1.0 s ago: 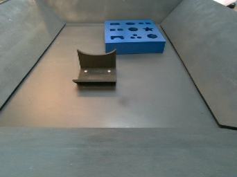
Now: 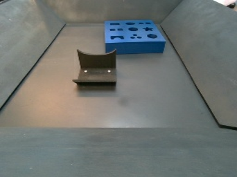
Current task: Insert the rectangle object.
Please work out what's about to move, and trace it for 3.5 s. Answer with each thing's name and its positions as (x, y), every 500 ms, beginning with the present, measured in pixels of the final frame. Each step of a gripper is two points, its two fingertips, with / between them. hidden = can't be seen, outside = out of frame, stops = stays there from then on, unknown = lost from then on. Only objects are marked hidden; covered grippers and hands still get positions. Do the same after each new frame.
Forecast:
light blue rectangular block: hidden hidden (126, 1) (122, 4) (118, 6) (115, 9) (114, 11) (116, 13)
robot gripper: outside outside outside outside outside (115, 6)/(115, 4) (114, 10)/(114, 7) (115, 12)/(116, 10)

